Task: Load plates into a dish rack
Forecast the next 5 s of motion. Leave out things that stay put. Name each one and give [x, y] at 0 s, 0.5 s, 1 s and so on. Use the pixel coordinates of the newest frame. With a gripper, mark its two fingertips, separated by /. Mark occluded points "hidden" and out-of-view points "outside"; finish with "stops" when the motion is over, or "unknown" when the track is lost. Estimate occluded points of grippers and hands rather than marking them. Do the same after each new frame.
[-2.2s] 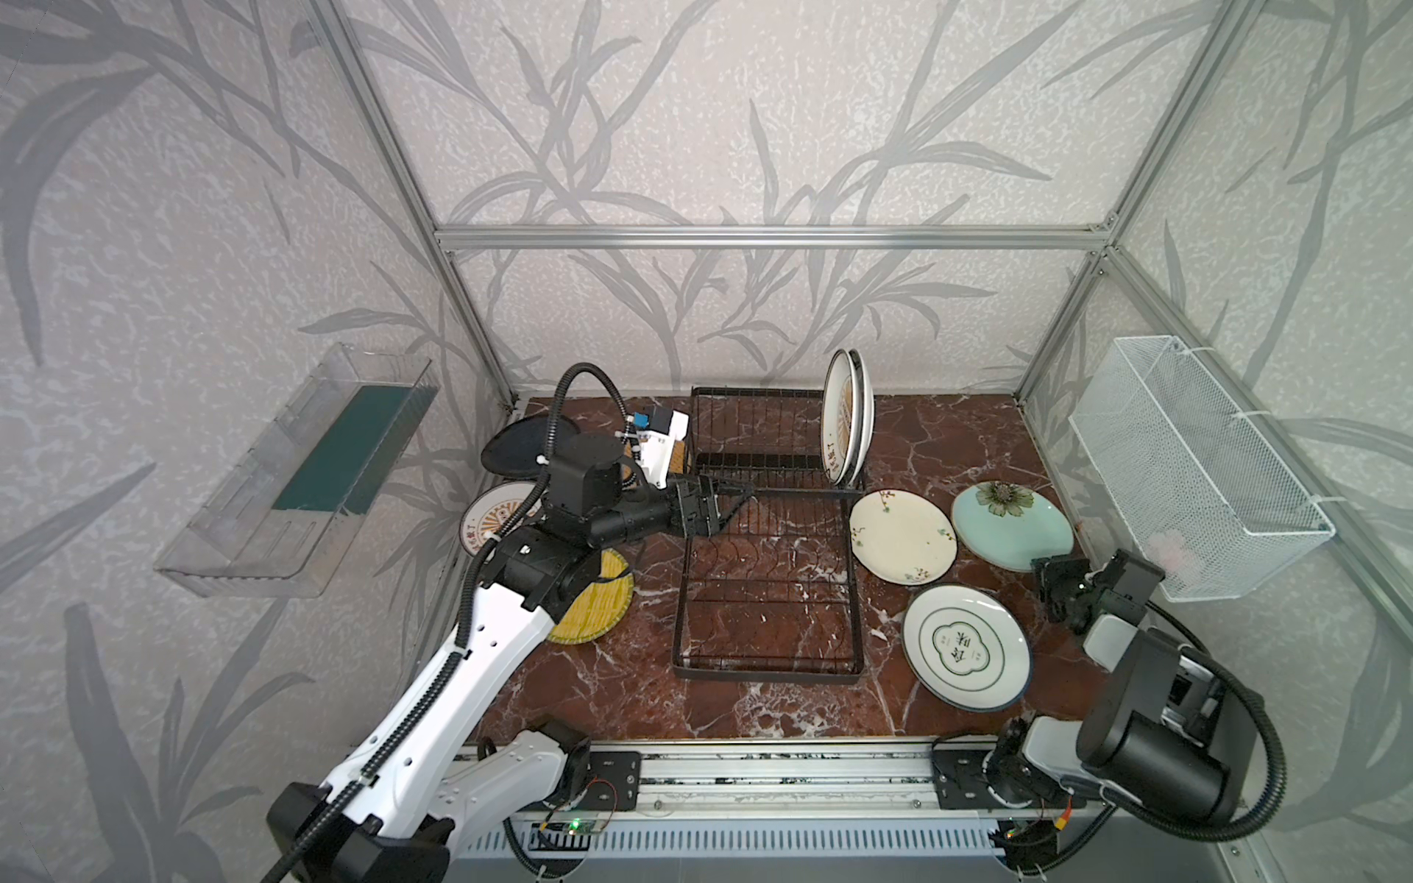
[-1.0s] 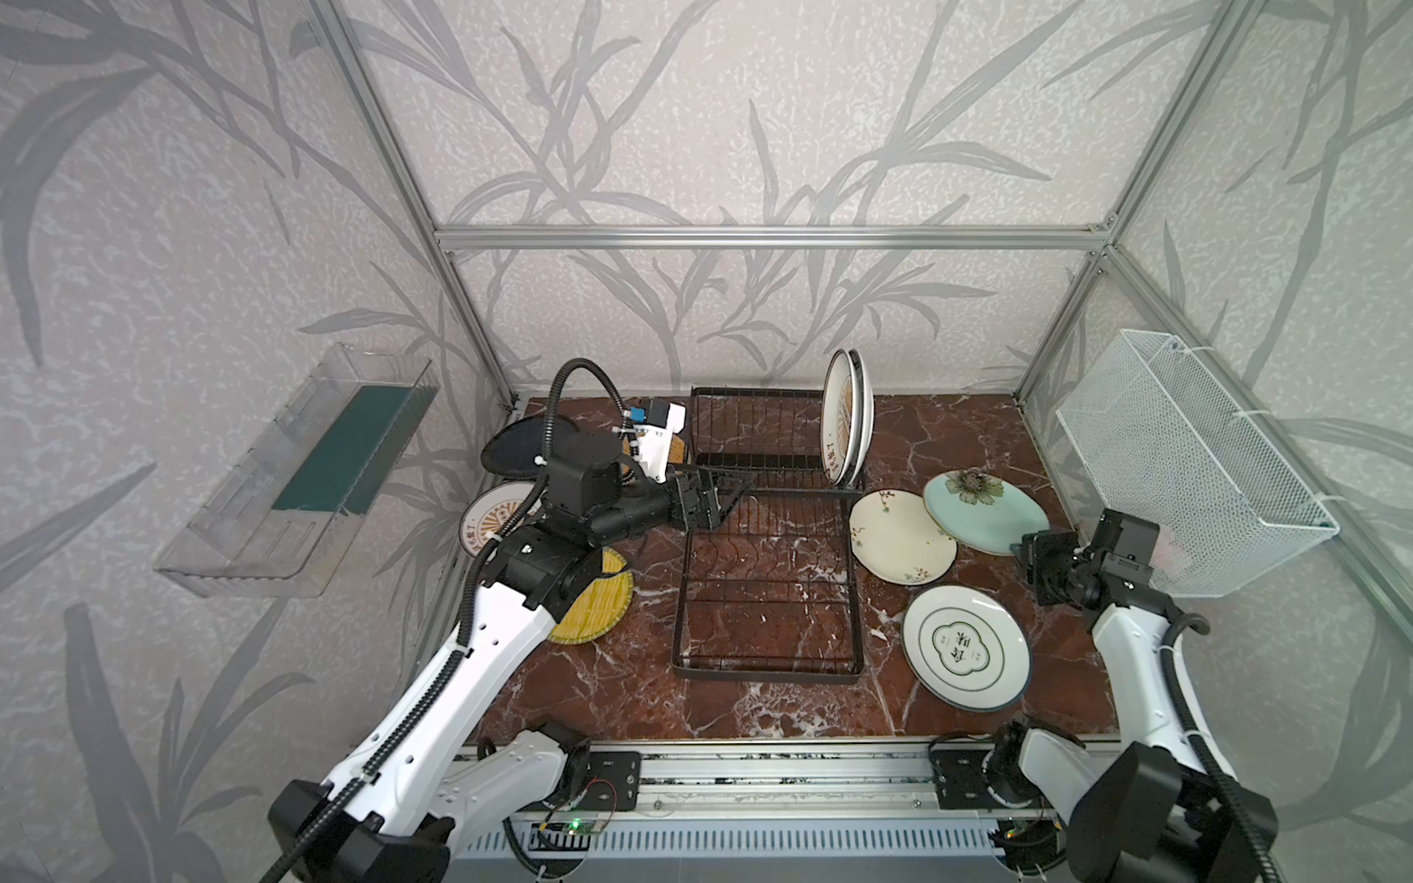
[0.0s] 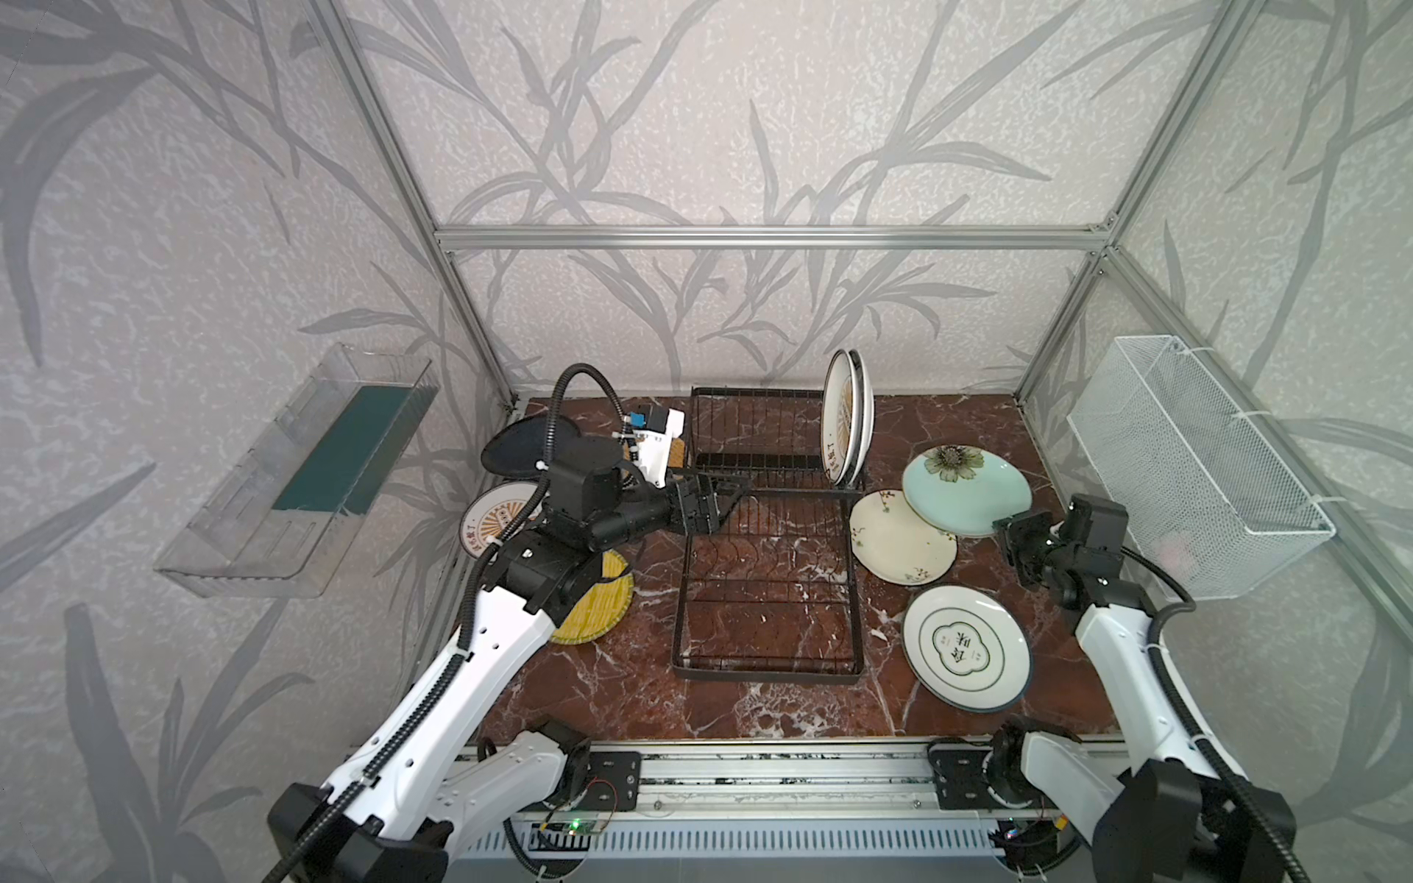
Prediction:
mint green flower plate: [967, 490] [953, 428] [938, 366] [887, 325] [789, 336] [761, 349] [749, 358] [744, 371] [742, 395] [778, 393] [807, 398]
robot's left gripper: [702, 474]/[747, 482] [704, 474]/[749, 485] [716, 455]/[763, 471] [709, 400]/[766, 440] [753, 377]/[793, 440] [764, 387]/[783, 424] [764, 388]/[770, 400] [768, 400]/[770, 405] [748, 422]/[753, 427] [786, 377]/[793, 379] [818, 380]/[824, 380]
robot's right gripper: [995, 521]/[996, 525] [1005, 496]/[1006, 501] [1022, 416]/[1023, 421] [940, 337]/[942, 342] [840, 352]/[843, 357] [808, 362]/[811, 366] [797, 368]/[801, 372] [782, 352]/[799, 369] [789, 268]/[829, 305] [899, 330]/[951, 350] [937, 418]/[985, 437]

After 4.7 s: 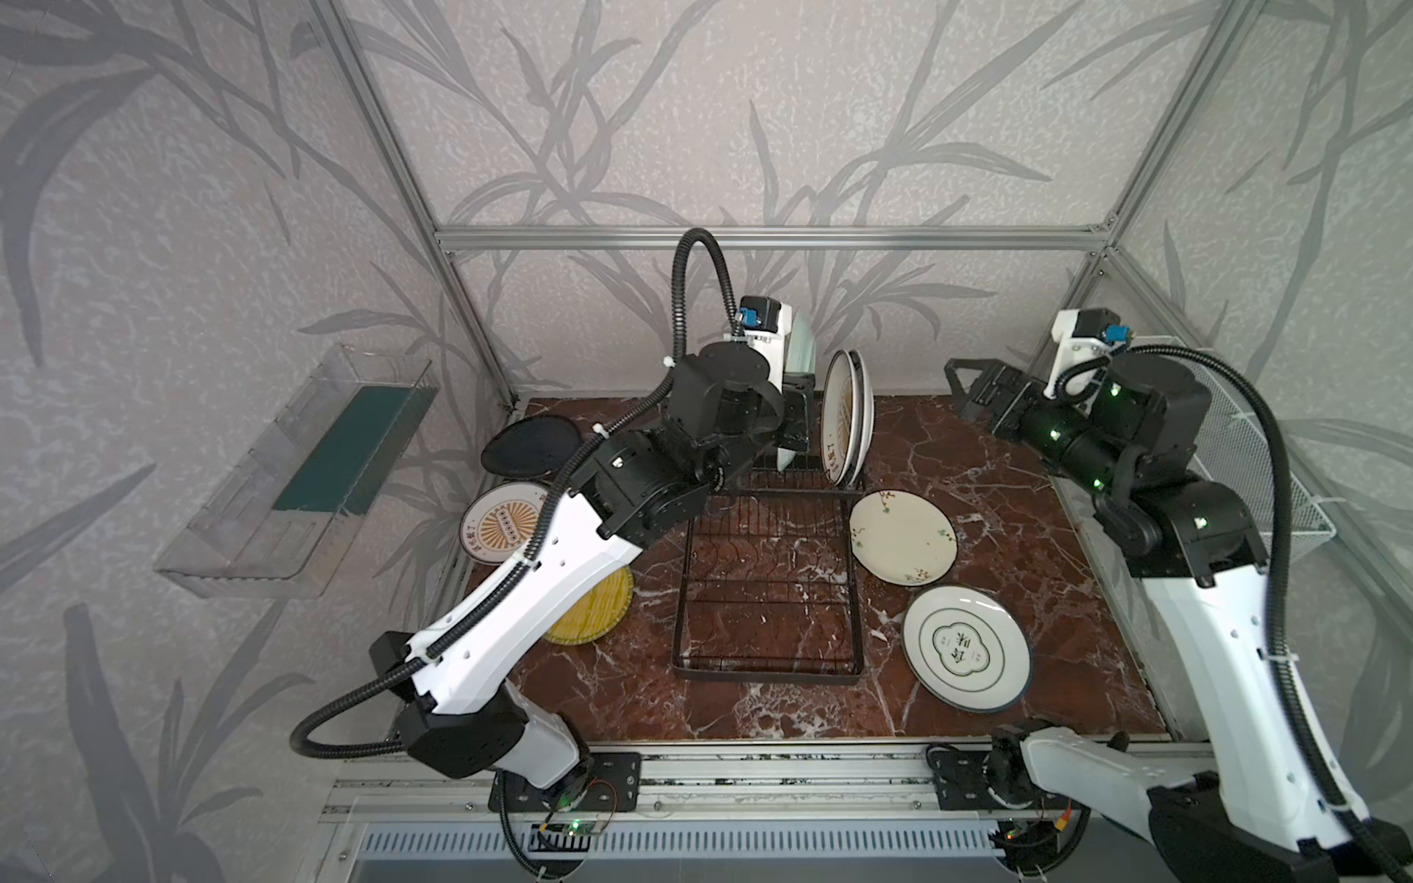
mint green flower plate: [793, 393] [814, 400] [822, 404] [823, 406] stops
robot's left gripper: [805, 376]/[812, 377] [824, 376]/[831, 376] [831, 380]/[837, 380] [831, 383]/[837, 382] [833, 369]/[840, 369] [832, 380]/[838, 379] [834, 391]/[840, 390] [832, 396]/[838, 396] [833, 401]/[841, 401] [830, 385]/[850, 385] [810, 360]/[849, 360]
robot's right gripper: [946, 364]/[998, 385] [936, 427]/[983, 444] [931, 448]/[976, 465] [928, 455]/[970, 473] [925, 456]/[965, 475] [923, 458]/[963, 477] [922, 463]/[961, 482] [921, 465]/[960, 483] [917, 480]/[955, 498] stops

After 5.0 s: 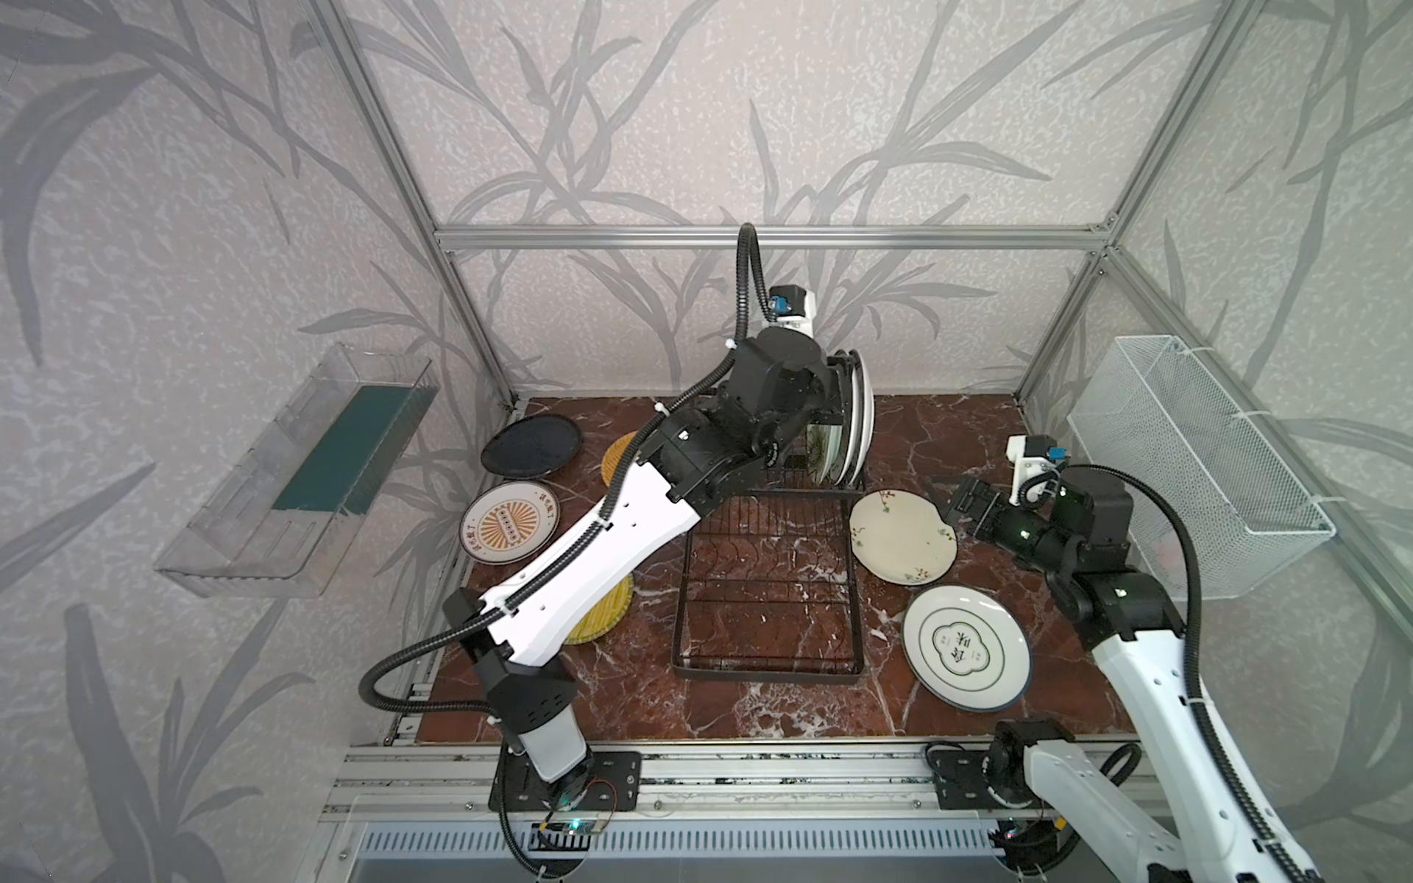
cream floral plate: [903, 536] [903, 536] [903, 536] [903, 536] [903, 535] [902, 528] [903, 520] [907, 509] [915, 491] [927, 466] [954, 422]
robot's left gripper: [810, 360]/[849, 360] [689, 406]/[745, 416] [706, 478]/[744, 477] [708, 472]/[745, 471] [708, 471]/[745, 470] [707, 470]/[744, 468] [698, 465]/[738, 461] [684, 463]/[728, 458] [678, 461]/[722, 454] [680, 461]/[727, 458] [710, 447]/[760, 464]
robot's right gripper: [927, 480]/[965, 499] [925, 510]/[962, 538] [946, 527]/[978, 555] [933, 533]/[956, 553] [936, 534]/[948, 545] [942, 536]/[947, 540] [947, 533]/[949, 536] [952, 524]/[953, 526] [953, 517]/[954, 519] [975, 490]/[975, 492] [1004, 453]/[1004, 456]

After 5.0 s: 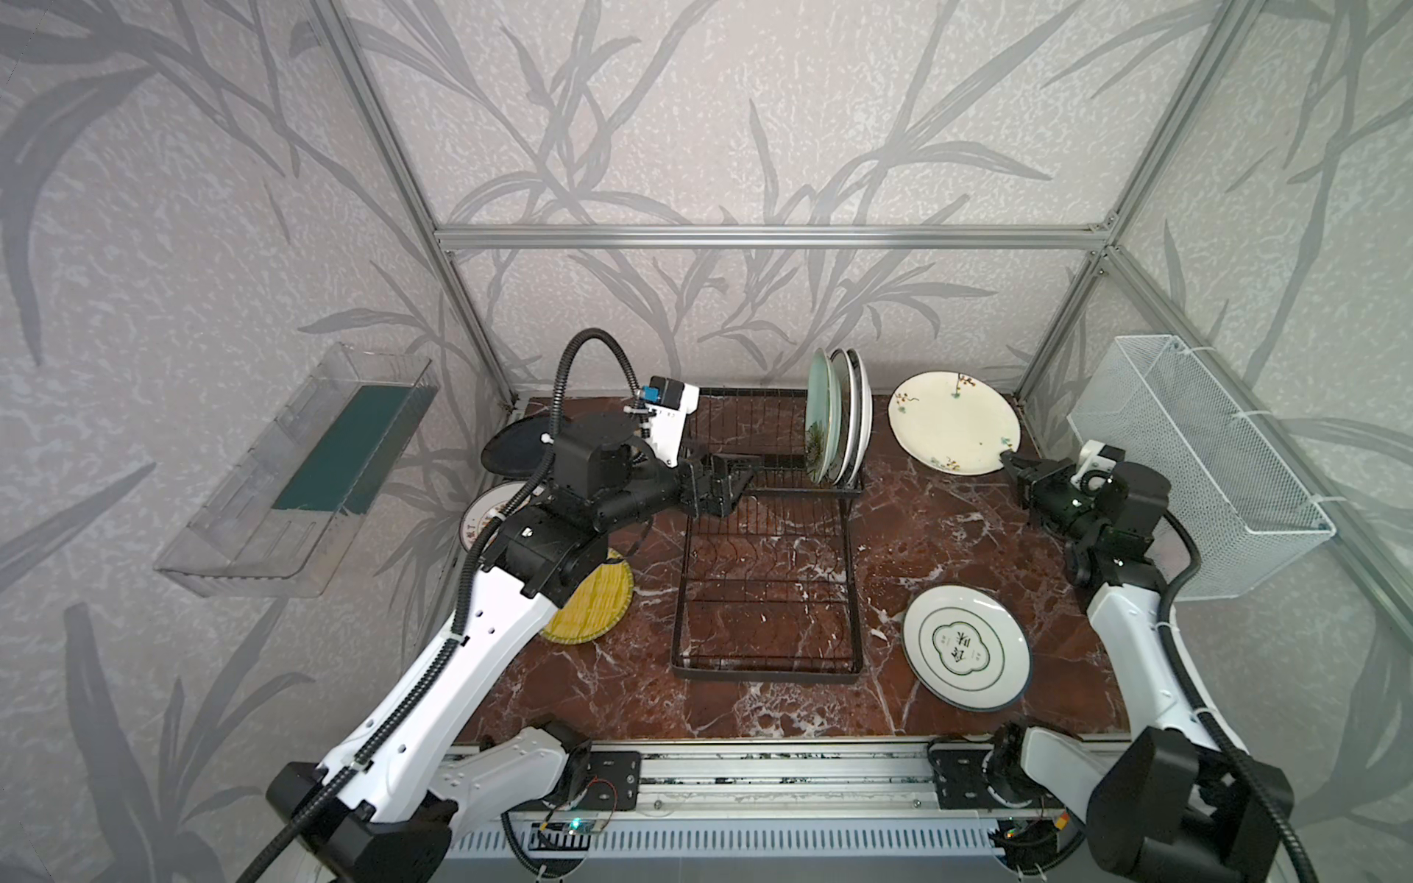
cream floral plate: [954, 422] [957, 408] [961, 394] [965, 390] [959, 396] [964, 400] [975, 403] [963, 398] [926, 383] [858, 366] [817, 351]
robot's left gripper: [709, 447]/[760, 464] [784, 396]/[829, 460] [927, 418]/[934, 490] [970, 426]/[966, 465] [974, 424]/[970, 450] [975, 436]/[973, 442] [990, 437]/[988, 444] [991, 436]/[991, 444] [942, 419]/[944, 428] [875, 399]/[882, 408] [821, 356]/[832, 361]
robot's right gripper: [1004, 453]/[1004, 457] [1031, 412]/[1031, 416] [1025, 415]/[1025, 419] [1024, 423]/[1024, 427] [1017, 430]/[1017, 435] [1021, 432]/[1022, 435] [1033, 392]/[1036, 433] [1042, 370]/[1058, 411] [1046, 367]/[1065, 403] [1020, 391]/[1039, 427] [985, 416]/[1007, 448]

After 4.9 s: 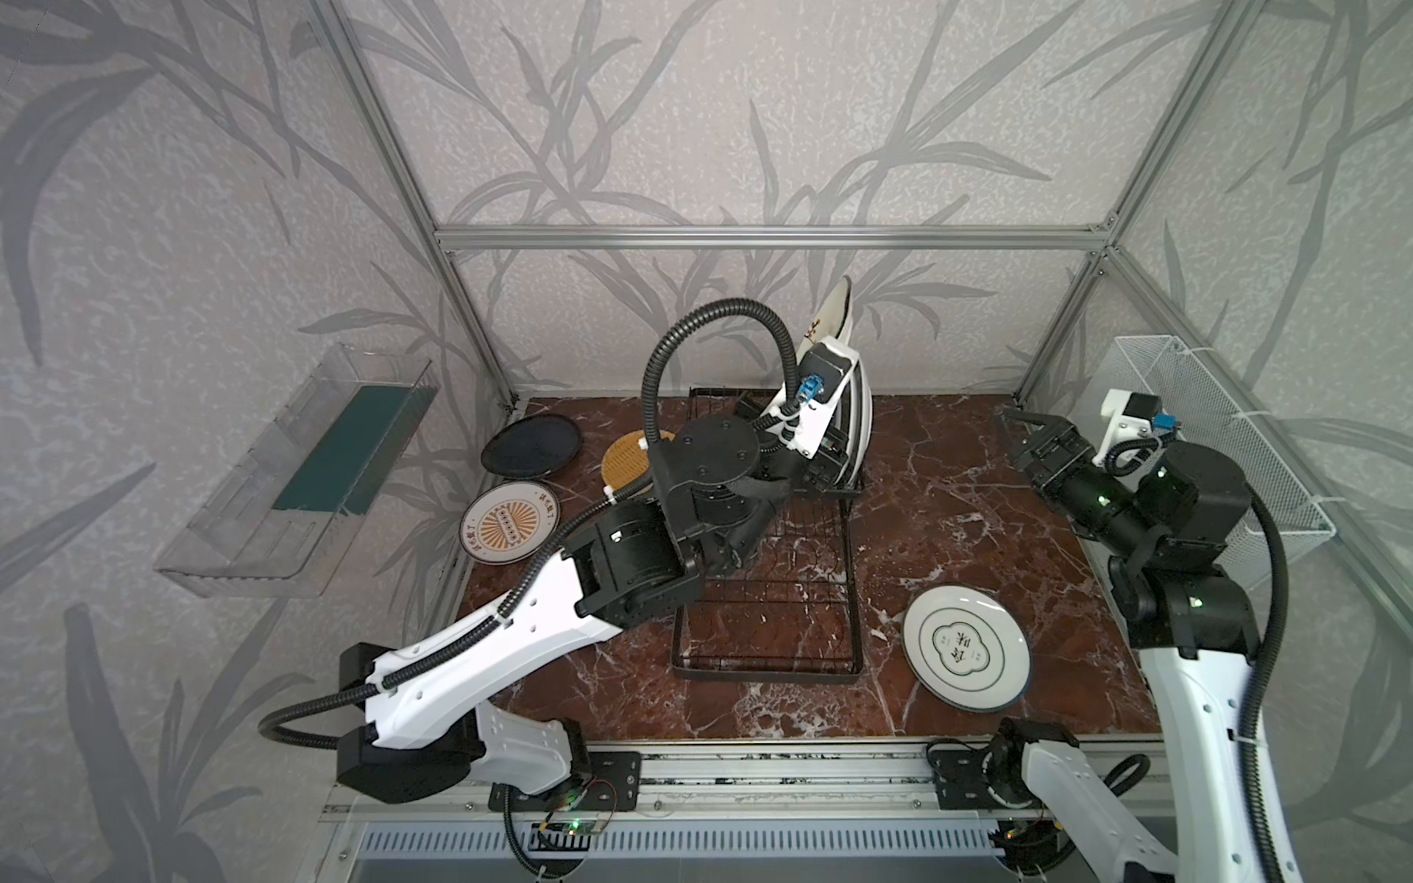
cream floral plate: [821, 349] [801, 359] [781, 369] [788, 383] [801, 398] [806, 408] stops
robot's left gripper: [830, 372]/[840, 379] [798, 322]/[809, 324] [778, 348]/[787, 347] [798, 365]/[807, 364] [805, 370]/[814, 369] [809, 380]/[817, 379] [807, 384]/[815, 383] [804, 383]/[815, 382] [803, 369]/[822, 367] [772, 329]/[802, 324] [614, 384]/[672, 361]
robot's right gripper: [993, 412]/[1015, 445] [954, 440]/[983, 465] [922, 462]/[954, 483] [906, 475]/[939, 495] [903, 479]/[936, 499] [902, 481]/[935, 502] [902, 479]/[935, 498] [901, 481]/[934, 501] [902, 481]/[935, 501] [908, 473]/[943, 491] [885, 471]/[925, 471]

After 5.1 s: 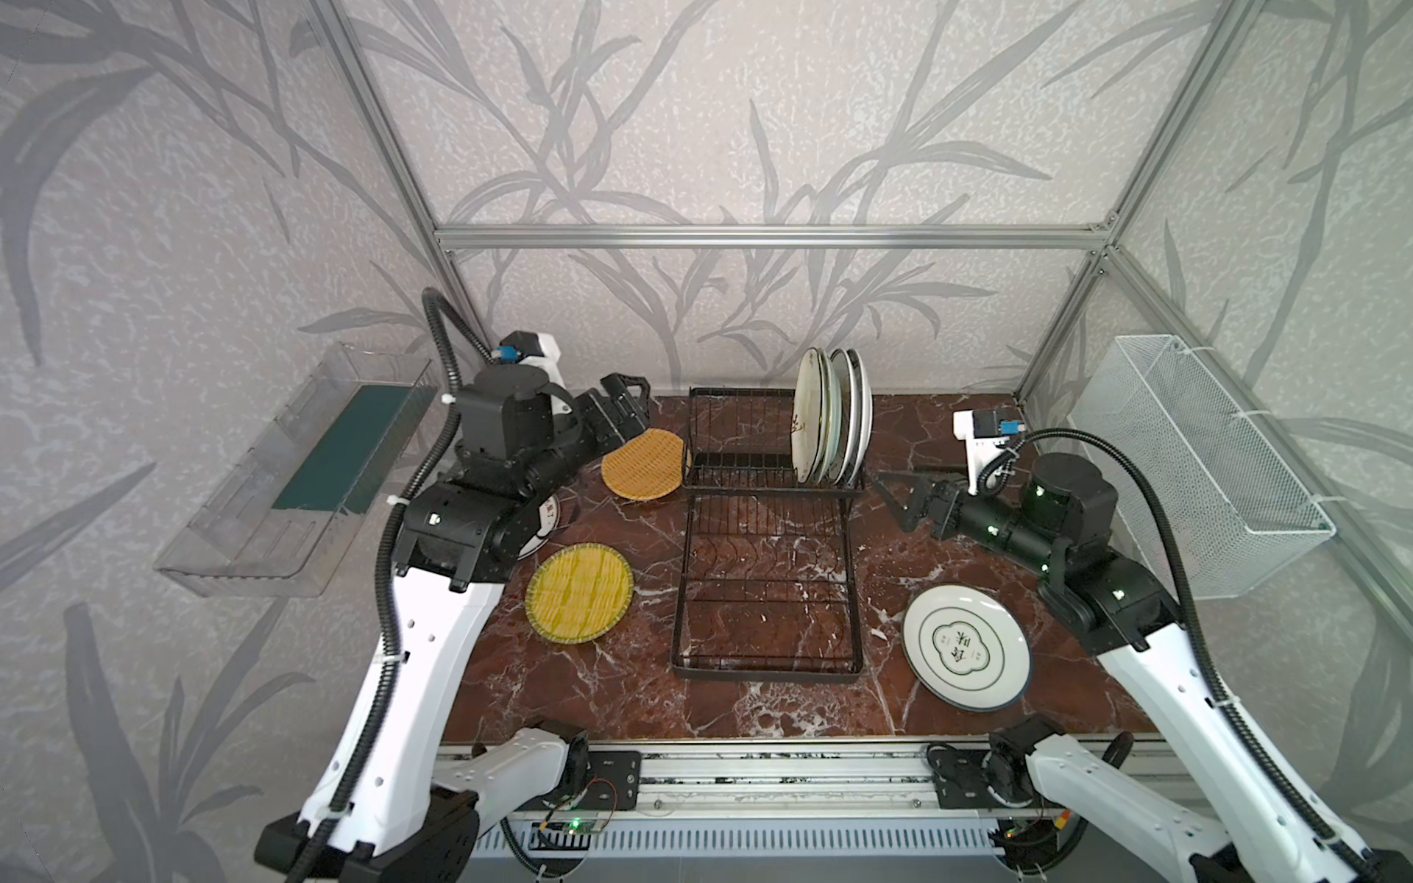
orange woven plate: [645, 464] [645, 464] [645, 464] [645, 464] [644, 463] [639, 462] [635, 462] [617, 419] [610, 354] [658, 316] [699, 304]
robot's left gripper: [595, 412]/[646, 384] [618, 503]/[637, 474] [630, 494]/[643, 470] [625, 503]/[634, 480] [623, 503]/[630, 484] [625, 494]/[627, 483] [622, 484]/[622, 481] [602, 459]/[601, 457] [588, 380]/[588, 378] [639, 355]/[638, 353] [671, 347]/[669, 345]
robot's right gripper: [872, 477]/[912, 470] [837, 538]/[876, 501] [820, 550]/[859, 514] [810, 553]/[849, 519] [810, 551]/[848, 518] [814, 549]/[853, 517] [819, 546]/[858, 515] [815, 547]/[855, 516] [815, 545]/[855, 513] [829, 477]/[875, 448] [789, 404]/[839, 384]

